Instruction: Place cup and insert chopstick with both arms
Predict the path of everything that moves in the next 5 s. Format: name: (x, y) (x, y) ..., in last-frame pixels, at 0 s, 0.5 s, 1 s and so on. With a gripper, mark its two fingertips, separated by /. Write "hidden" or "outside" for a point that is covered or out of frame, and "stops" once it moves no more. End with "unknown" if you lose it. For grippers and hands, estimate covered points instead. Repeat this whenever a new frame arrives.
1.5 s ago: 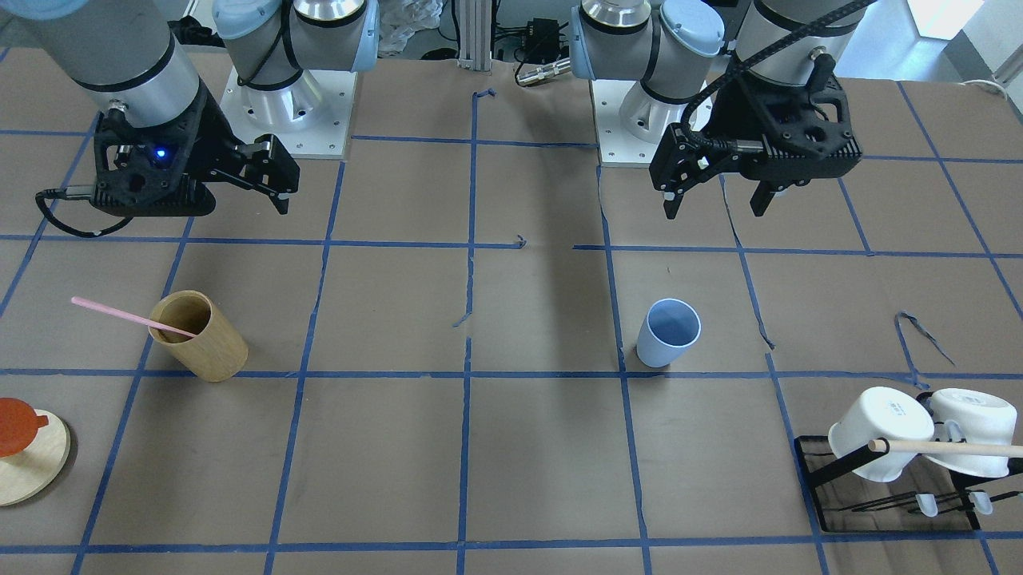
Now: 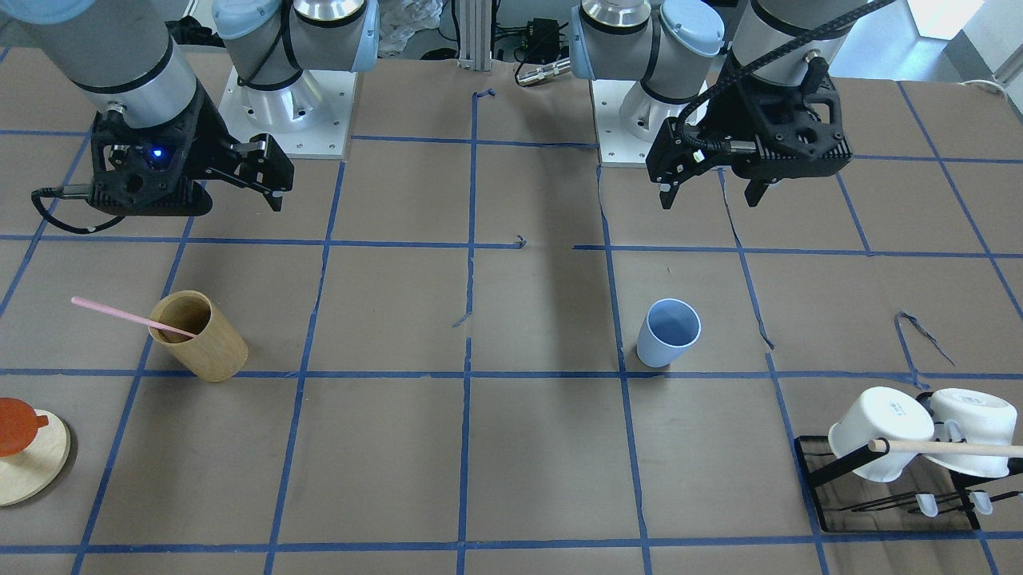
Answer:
light blue cup: (668, 332) (668, 332) (668, 332) (668, 332) (668, 332) (668, 332) (668, 332) (668, 332) (668, 332) (666, 332) (627, 329)
robot's left gripper: (745, 201)/(667, 204) (744, 202)/(667, 205) (743, 202)/(666, 204) (745, 200)/(667, 202) (745, 199)/(667, 202) (747, 205)/(669, 204) (760, 265)/(691, 264) (740, 296)/(678, 295) (725, 309)/(668, 309) (710, 324)/(668, 325) (682, 331)/(678, 331)
robot's right gripper: (275, 205)/(194, 205) (270, 199)/(189, 198) (272, 200)/(193, 199) (273, 199)/(194, 198) (278, 196)/(199, 195) (275, 198)/(196, 198) (236, 203)/(158, 217) (197, 215)/(126, 249) (163, 240)/(97, 285) (146, 251)/(88, 303) (133, 270)/(75, 323)

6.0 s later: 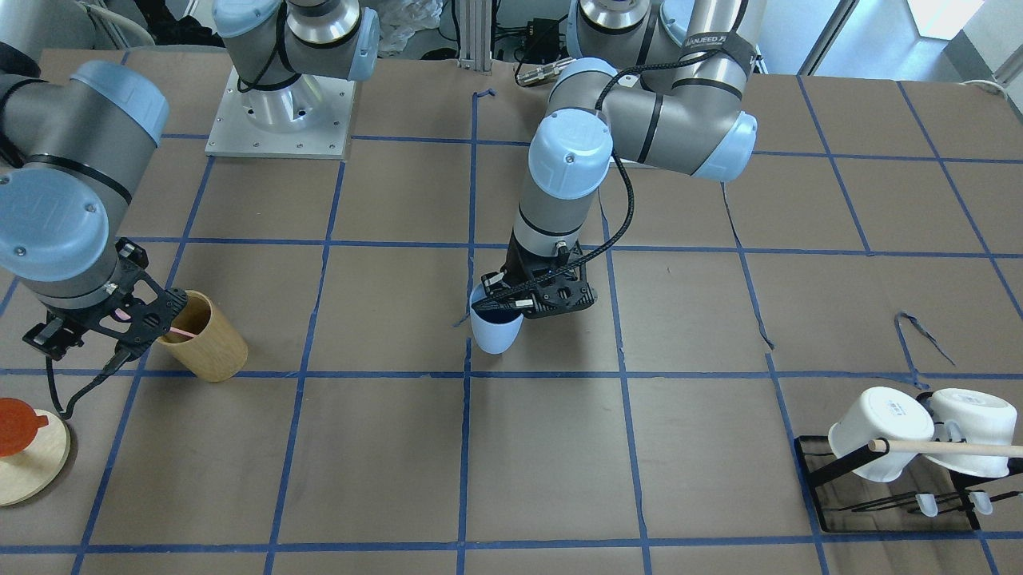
light blue cup: (496, 319) (483, 319) stops
pink chopstick: (145, 321) (145, 321) (145, 321) (145, 321) (149, 312) (154, 298) (179, 281) (212, 263) (274, 258) (363, 266) (435, 265)
robot's left gripper: (526, 311)/(523, 312) (502, 311)/(499, 312) (497, 316)/(495, 317) (513, 320)/(475, 330) (611, 303)/(542, 310) (727, 261)/(650, 262) (760, 256)/(681, 260) (763, 260)/(684, 264) stops
robot's right gripper: (123, 289)/(75, 340) (111, 292)/(74, 332) (99, 305)/(88, 317) (104, 308)/(97, 316) (96, 299)/(93, 303) (91, 268)/(88, 271) (44, 218)/(41, 222) (82, 204)/(79, 208) (259, 215)/(256, 218) (371, 224)/(367, 226) (400, 206)/(397, 208)

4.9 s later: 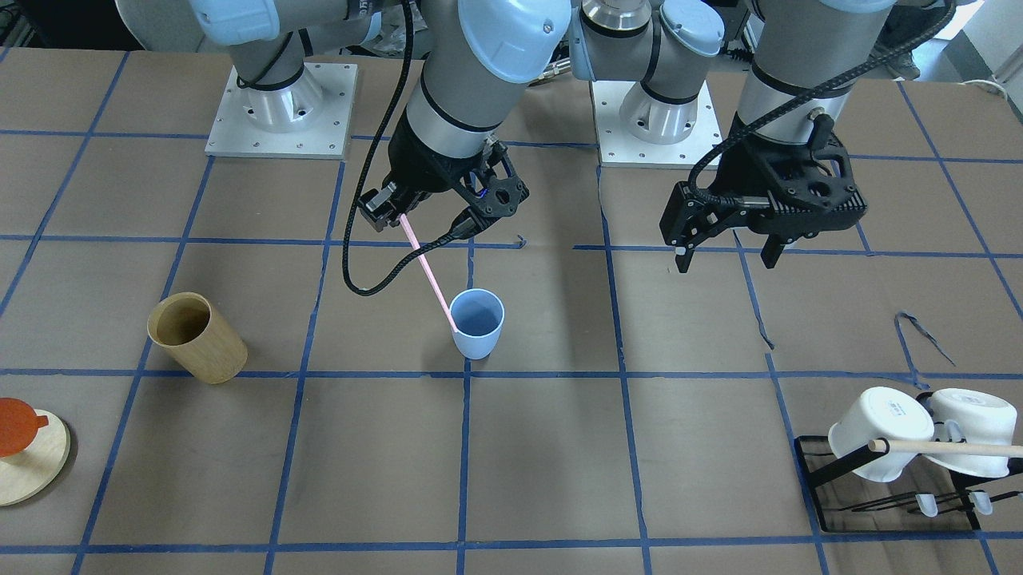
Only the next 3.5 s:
pink chopstick: (428, 272) (444, 266) (452, 281) (457, 289) stops
robot's right gripper: (396, 211)/(393, 213) (406, 206)/(403, 208) (413, 211)/(409, 214) (434, 197)/(395, 225) (368, 205)/(291, 236) (197, 265)/(96, 278) (177, 250)/(81, 248) (254, 222)/(166, 222)

